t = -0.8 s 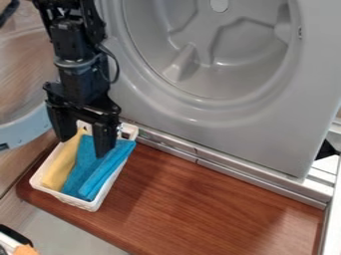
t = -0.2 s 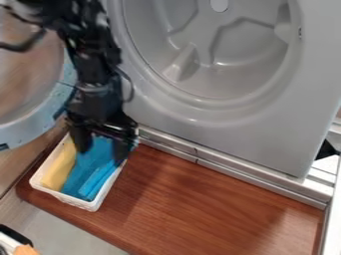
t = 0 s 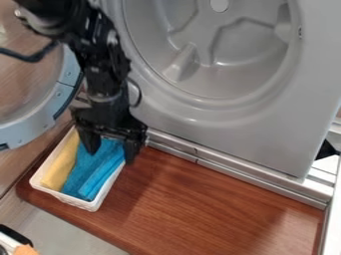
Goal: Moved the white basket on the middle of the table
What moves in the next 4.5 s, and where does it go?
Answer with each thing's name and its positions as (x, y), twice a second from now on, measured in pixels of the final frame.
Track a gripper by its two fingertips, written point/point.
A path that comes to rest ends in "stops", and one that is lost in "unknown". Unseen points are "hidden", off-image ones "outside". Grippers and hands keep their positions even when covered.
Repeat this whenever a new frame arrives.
white plastic basket: (84, 163) (84, 163) (82, 167) (78, 158) (111, 169) (147, 187) (155, 204) (158, 205) (161, 206) (166, 207)
blue cloth: (96, 166) (96, 169) (96, 171) (89, 151) (120, 162) (156, 185) (165, 208) (170, 213) (175, 214) (181, 207)
yellow cloth: (66, 161) (66, 161) (67, 165) (65, 152) (97, 160) (133, 178) (141, 197) (142, 201) (144, 206) (148, 211)
black robot gripper: (92, 154)/(129, 163) (101, 162)/(139, 173) (105, 163)/(128, 172) (99, 141)/(115, 149) (133, 151)/(148, 160) (171, 174)/(185, 184) (180, 195)/(193, 204) (172, 197)/(202, 210) (166, 193)/(206, 209) (161, 182)/(203, 198)

